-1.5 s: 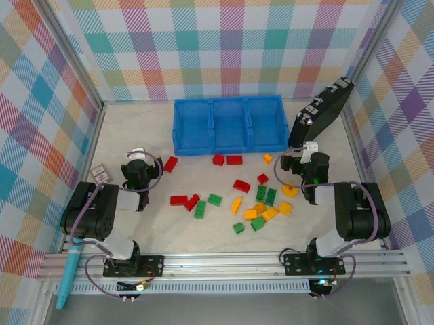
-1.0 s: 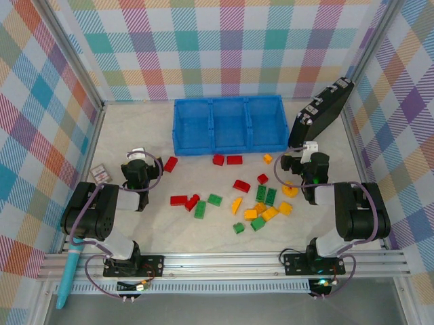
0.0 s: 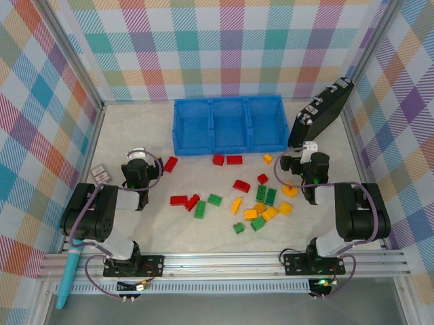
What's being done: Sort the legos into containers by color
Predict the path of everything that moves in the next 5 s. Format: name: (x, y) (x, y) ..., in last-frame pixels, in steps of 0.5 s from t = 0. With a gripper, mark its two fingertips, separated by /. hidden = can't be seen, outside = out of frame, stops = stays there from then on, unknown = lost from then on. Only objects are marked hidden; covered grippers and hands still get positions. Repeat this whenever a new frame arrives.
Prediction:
round yellow lego piece: (290, 190) (290, 190) (290, 190) (290, 190) (291, 190) (292, 164) hidden hidden hidden (258, 129) (257, 132)
robot's left gripper: (133, 162)/(156, 158) (129, 105)/(157, 103) (144, 119)/(170, 121) (157, 125)/(182, 133) (154, 124)/(180, 132) (146, 133)/(172, 138) (148, 150)/(172, 155) (149, 161)/(172, 166) (153, 161)/(175, 167) (159, 160)/(177, 166) (167, 164)/(177, 166)
robot's right gripper: (285, 155)/(307, 154) (294, 145)/(316, 152) (291, 174)/(310, 188) (283, 182)/(302, 196) (285, 186)/(297, 194) (286, 169)/(299, 175) (273, 122)/(287, 121) (261, 117)/(274, 114) (258, 121)/(271, 118) (252, 120)/(267, 117) (256, 113)/(273, 109)

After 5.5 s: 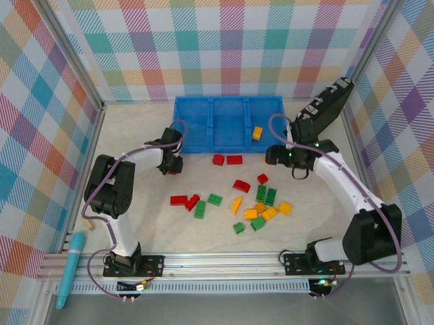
red lego brick: (172, 168) (169, 162) hidden hidden hidden hidden (190, 130) stops
robot's left gripper: (171, 168)/(177, 169) (167, 160)/(174, 162) (173, 111)/(180, 113) (186, 121)/(192, 123) (183, 123)/(194, 126) (178, 111)/(193, 115) (146, 153)/(164, 156) (144, 185)/(163, 184) (154, 191)/(173, 187) (160, 196)/(180, 192) (169, 197)/(189, 194)
robot's right gripper: (270, 158)/(289, 160) (274, 190)/(292, 198) (279, 204)/(296, 214) (279, 205)/(296, 216) (279, 206)/(294, 216) (280, 208)/(292, 215) (281, 191)/(291, 195) (278, 132)/(288, 132) (266, 123)/(275, 122) (260, 126)/(272, 125) (257, 125)/(272, 123)

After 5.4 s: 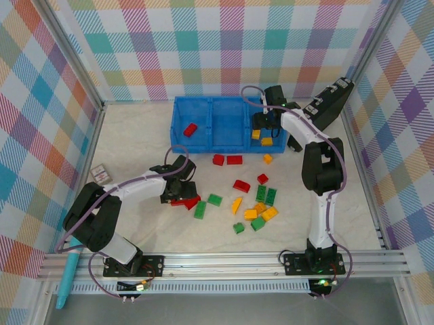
red lego brick: (179, 200) (180, 202) (179, 203) (174, 202) hidden hidden hidden hidden (195, 121) stops
green lego brick: (261, 194) (261, 194) (261, 194) (261, 194) (261, 194) (261, 194) (260, 192) (257, 190) (255, 188) stops
robot's left gripper: (171, 197)/(190, 194) (173, 200)/(191, 196) (174, 203)/(188, 199) (166, 197)/(182, 195) (170, 141)/(186, 140) (182, 118)/(196, 117) (183, 116)/(198, 116) (183, 116)/(200, 115) (174, 102)/(194, 102) (158, 131)/(181, 132) (154, 160)/(177, 162)
robot's right gripper: (257, 124)/(272, 123) (258, 119)/(273, 117) (259, 120)/(274, 119) (260, 122)/(276, 121) (262, 157)/(278, 158) (262, 186)/(278, 189) (264, 190)/(279, 194) (265, 195)/(277, 198) (268, 197)/(275, 199) (266, 156)/(273, 156) (243, 117)/(249, 115)

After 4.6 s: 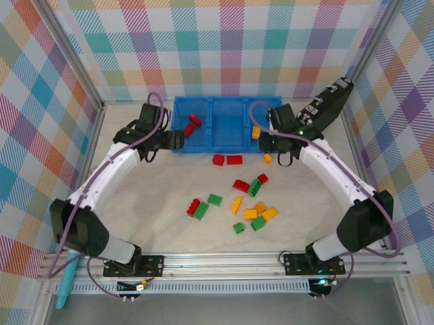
red arched lego brick: (193, 207) (193, 207) (193, 207) (193, 207) (192, 208) (192, 208) (190, 208) (189, 209) (188, 209) (184, 209) (184, 182)
robot's left gripper: (155, 136)/(178, 138) (156, 168)/(179, 170) (170, 188)/(192, 190) (180, 200)/(200, 202) (185, 202)/(201, 204) (190, 201)/(199, 202) (181, 201)/(188, 202) (178, 198)/(190, 199) (180, 203)/(192, 204) (182, 207)/(188, 207) (182, 179)/(187, 179)
robot's right gripper: (263, 144)/(270, 144) (237, 115)/(244, 113) (227, 127)/(233, 125) (224, 133)/(232, 130) (223, 133)/(232, 130) (227, 126)/(236, 122) (232, 129)/(242, 125) (234, 130)/(244, 125) (235, 130)/(245, 125) (235, 130)/(246, 125) (244, 134)/(256, 129)

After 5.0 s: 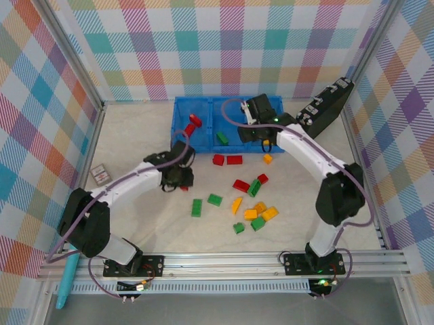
red arched lego brick: (184, 182) hidden hidden (199, 118) stops
green lego brick: (254, 188) (254, 188) (254, 188) (255, 188) (258, 190) hidden hidden hidden (230, 129) stops
robot's left gripper: (182, 180)/(187, 181) (183, 126)/(189, 126) (186, 116)/(191, 117) (182, 108)/(195, 110) (157, 87)/(174, 87) (139, 122)/(158, 124) (138, 145)/(156, 148) (153, 174)/(169, 174) (172, 196)/(188, 196) (182, 207)/(199, 209) (188, 214)/(200, 216)
robot's right gripper: (244, 133)/(256, 129) (254, 169)/(268, 171) (253, 182)/(266, 189) (250, 183)/(262, 191) (252, 188)/(260, 194) (256, 185)/(262, 188) (246, 134)/(251, 134) (225, 116)/(229, 115) (224, 127)/(229, 126) (222, 126)/(230, 124) (230, 125)/(241, 121)

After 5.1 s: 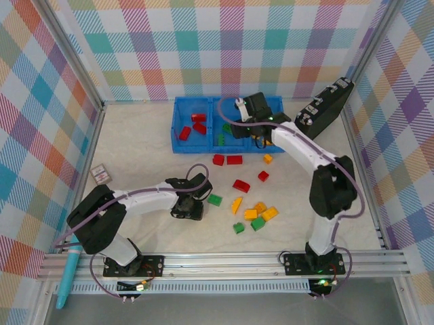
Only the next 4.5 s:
green lego brick: hidden hidden (212, 140) hidden (222, 115) (220, 123) stops
robot's left gripper: (188, 214)/(197, 216) (199, 195)/(205, 196) (206, 140)/(213, 141) (219, 121)/(225, 122) (216, 115)/(224, 117) (218, 114)/(229, 117) (213, 99)/(225, 102) (203, 118)/(215, 123) (194, 136)/(206, 140) (192, 149)/(206, 151)
robot's right gripper: (235, 129)/(247, 125) (260, 168)/(273, 169) (263, 187)/(275, 191) (276, 208)/(287, 218) (275, 212)/(283, 226) (269, 210)/(278, 224) (264, 207)/(272, 220) (266, 213)/(271, 219) (269, 198)/(275, 202) (271, 160)/(277, 161)

